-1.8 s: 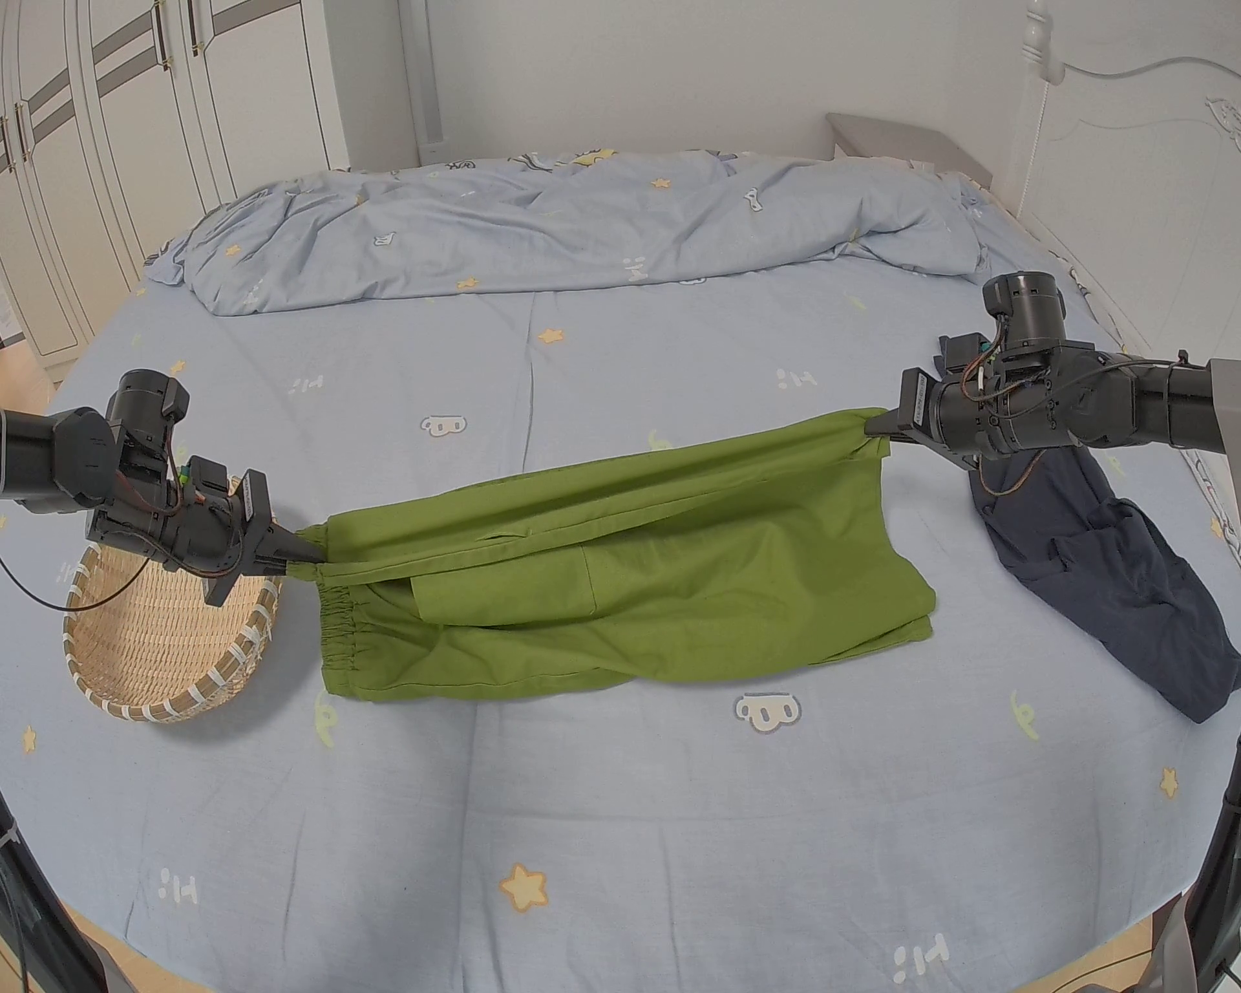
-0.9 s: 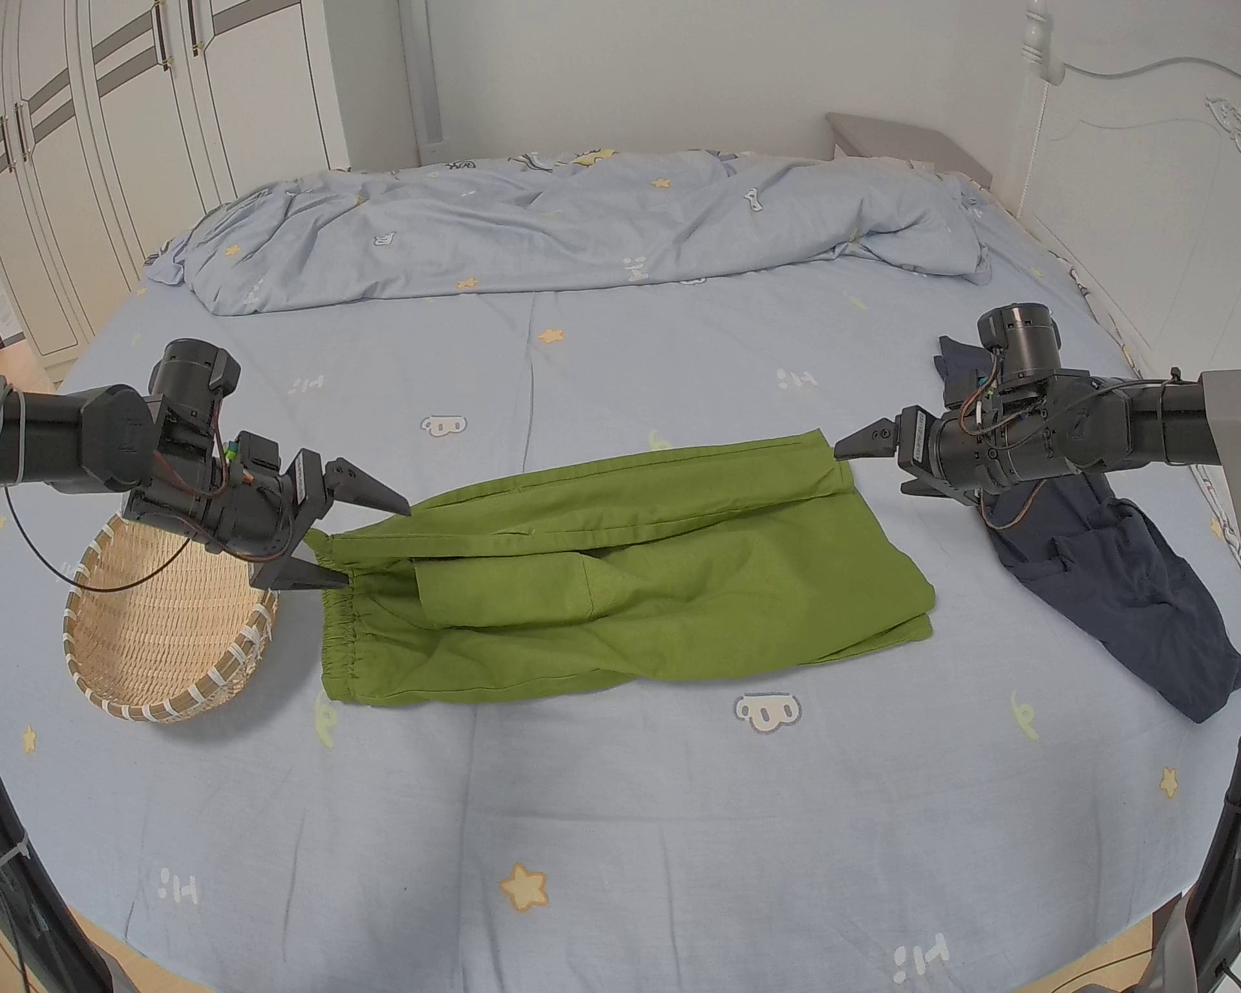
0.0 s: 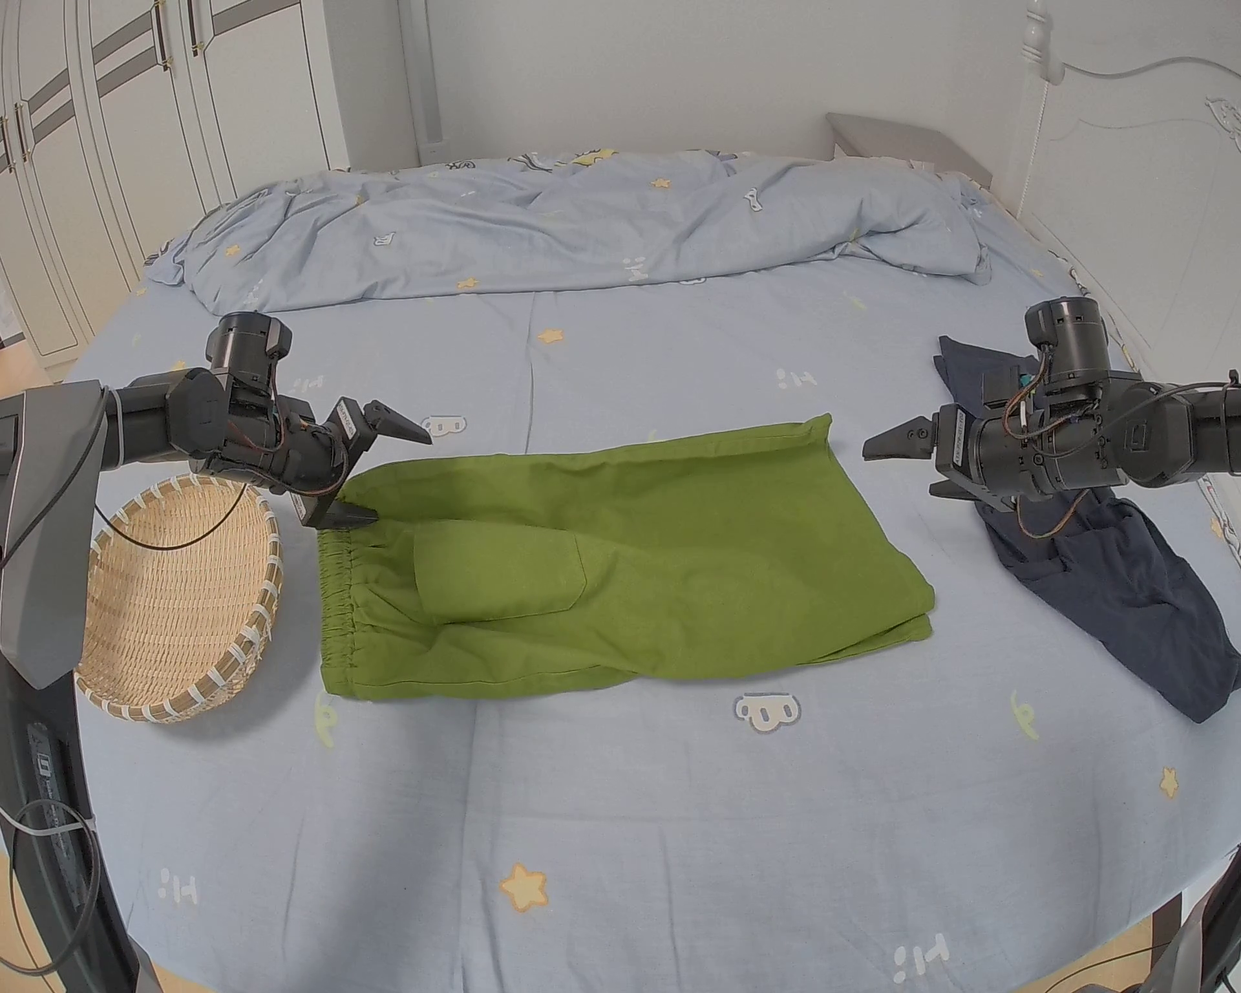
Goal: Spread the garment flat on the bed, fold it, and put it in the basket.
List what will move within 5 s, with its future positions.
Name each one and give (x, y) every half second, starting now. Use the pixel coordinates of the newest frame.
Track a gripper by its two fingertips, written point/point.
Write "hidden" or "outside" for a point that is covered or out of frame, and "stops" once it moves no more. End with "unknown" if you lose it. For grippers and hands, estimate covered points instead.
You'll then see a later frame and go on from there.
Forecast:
green shorts: (617, 559) (617, 559) (617, 559) (617, 559) (617, 559) (617, 559) (616, 558) (613, 557) (611, 555) (609, 555) (619, 605)
robot's left gripper: (375, 505)/(426, 434) (383, 507)/(434, 437) (354, 559)/(411, 489) (327, 586)/(390, 539) (344, 619)/(412, 580) (359, 618)/(413, 565) (381, 598)/(389, 590) (378, 585)/(386, 577) stops
robot's right gripper: (867, 452)/(932, 488) (864, 467)/(927, 501) (880, 455)/(932, 498) (889, 466)/(938, 511) (888, 471)/(937, 516) (891, 468)/(940, 513) (909, 472)/(957, 518) (893, 547)/(945, 586) (867, 580)/(921, 616) (890, 603)/(896, 606) (907, 610)/(912, 614)

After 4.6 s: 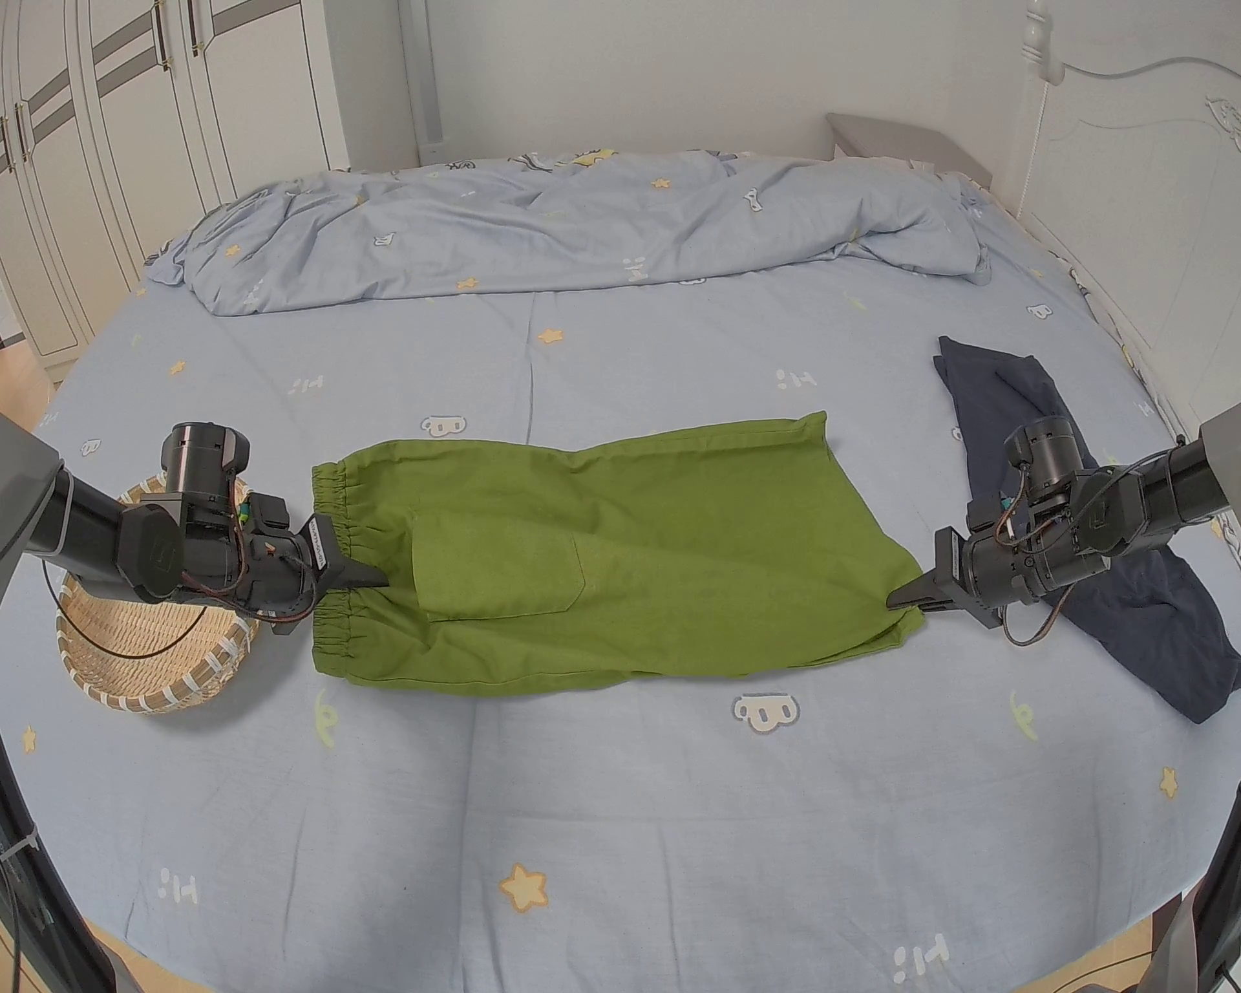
green shorts: (609, 555) (621, 618) (634, 681) (630, 727) (625, 772) (565, 785) (547, 771) (560, 759) (648, 775) (687, 788) (701, 798)
robot's left gripper: (375, 579)/(383, 571) (369, 581)/(377, 573) (359, 690)/(368, 684) (356, 792)/(366, 789) (342, 775)/(353, 773) (265, 757)/(276, 754) (235, 695)/(248, 693) (331, 658)/(350, 662) (531, 694)/(556, 695) (696, 696)/(724, 692) (753, 726)/(935, 668)
robot's right gripper: (891, 602)/(896, 605) (917, 619)/(922, 622) (972, 749)/(977, 751) (1002, 852)/(1008, 852) (989, 752)/(1041, 766) (959, 630)/(1013, 666) (943, 583)/(998, 623) (934, 588)/(990, 627) (931, 593)/(988, 633) stops

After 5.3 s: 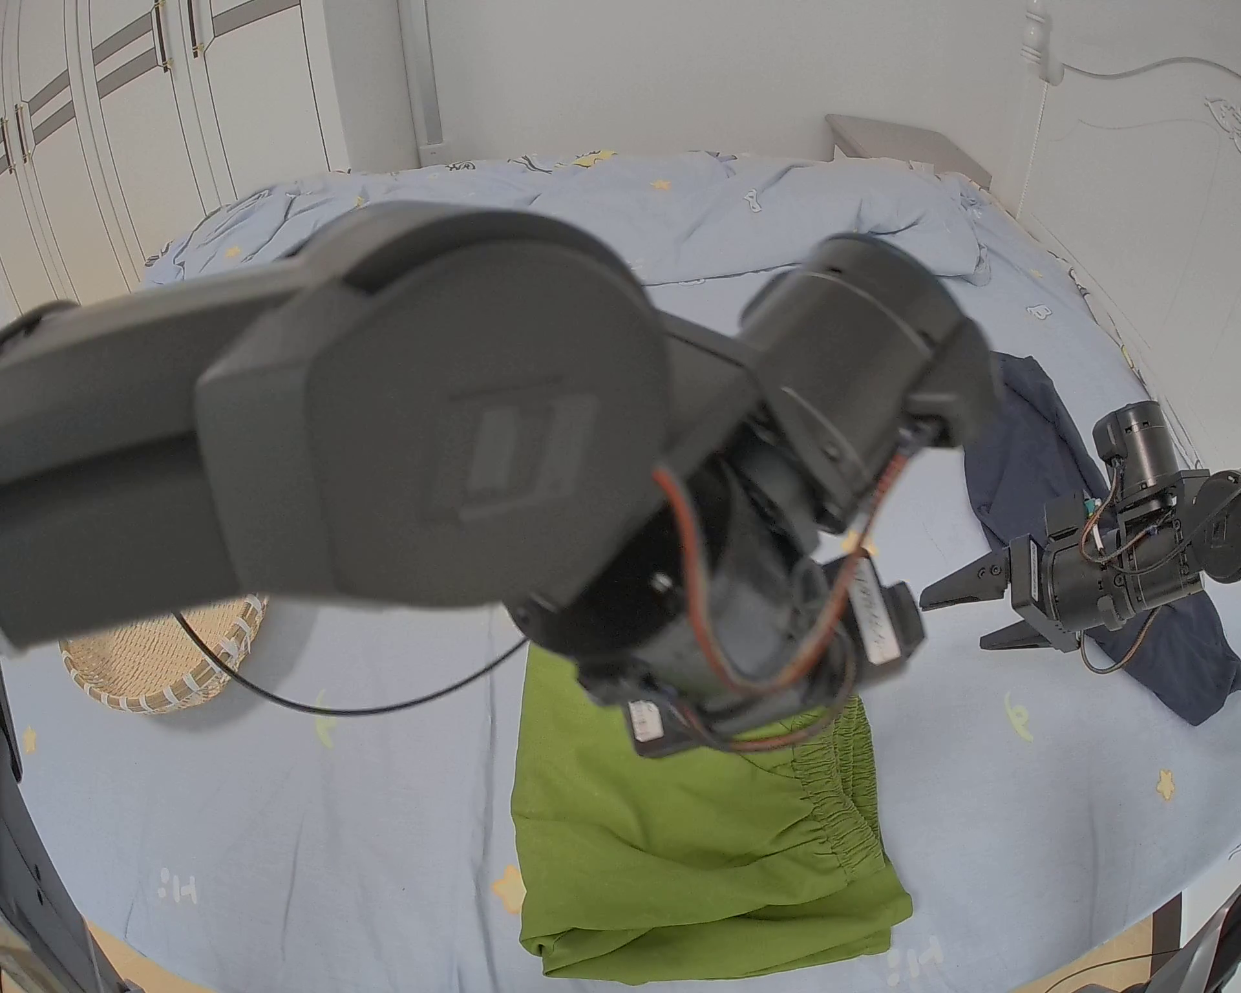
green shorts: (704, 803) (704, 803) (704, 803) (704, 803) (708, 803) (714, 803) (665, 771) (598, 709) (561, 675) (557, 666) (527, 633)
wicker basket: (165, 590) (165, 590) (165, 590) (165, 590) (165, 590) (165, 590) (165, 590) (166, 590) (181, 594) (242, 604) (284, 615)
robot's left gripper: (719, 709)/(891, 645) (477, 707)/(598, 669) (490, 697)/(577, 673) (517, 783)/(599, 765) (575, 802)/(662, 787) (623, 808)/(698, 795) (611, 750)/(620, 748) (551, 672)/(560, 668) (521, 631)/(530, 627) (520, 628)/(529, 624) (530, 605)/(539, 604)
robot's right gripper: (924, 603)/(982, 641) (849, 667)/(914, 695) (809, 742)/(874, 757) (776, 823)/(843, 830) (784, 843)/(850, 847) (790, 839)/(854, 844) (829, 744)/(886, 758) (899, 633)/(945, 657) (906, 630)/(952, 653) (901, 637)/(947, 659) (896, 644)/(942, 664)

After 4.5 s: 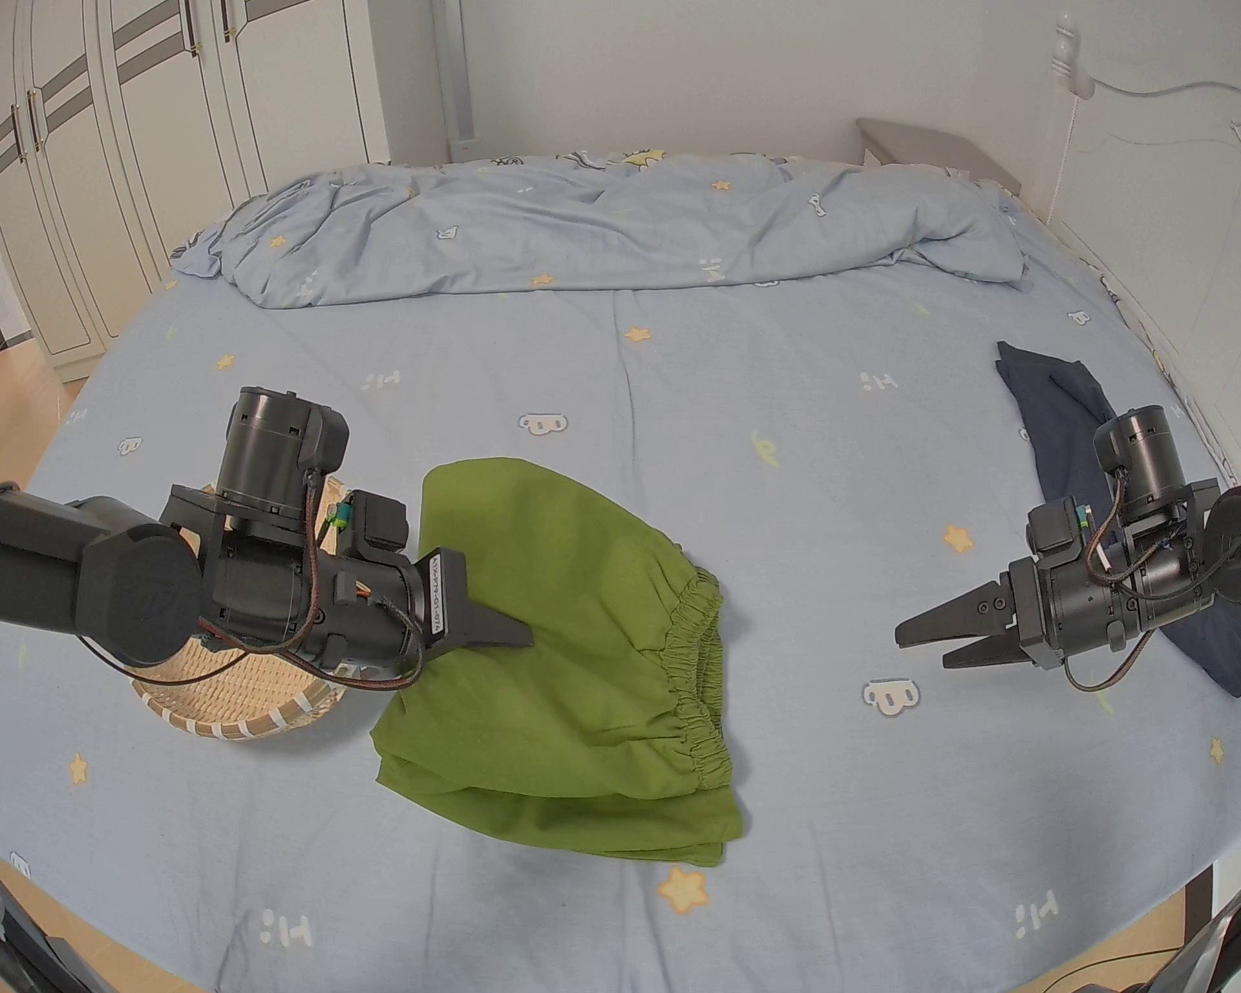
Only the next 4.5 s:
green shorts: (556, 665) (525, 630) (406, 527) (307, 495) (291, 572) (296, 587) stops
wicker basket: (246, 605) (287, 615) (301, 619) (301, 619) (299, 612) (306, 615) stops
robot's left gripper: (520, 628)/(529, 624) (529, 604)/(539, 603) (376, 472)/(384, 473) (242, 392)/(247, 390) (241, 566)/(246, 563) (242, 595)/(287, 576) (154, 523)/(222, 500) (87, 635)/(155, 662) (115, 836)/(199, 930) (66, 845)/(155, 900)
robot's right gripper: (900, 638)/(946, 660) (897, 643)/(943, 663) (902, 639)/(947, 657) (906, 637)/(950, 655) (907, 636)/(950, 653) (905, 639)/(948, 655) (916, 633)/(960, 649) (1047, 717)/(1083, 690) (1128, 893)/(1167, 819) (1143, 849)/(1205, 813)

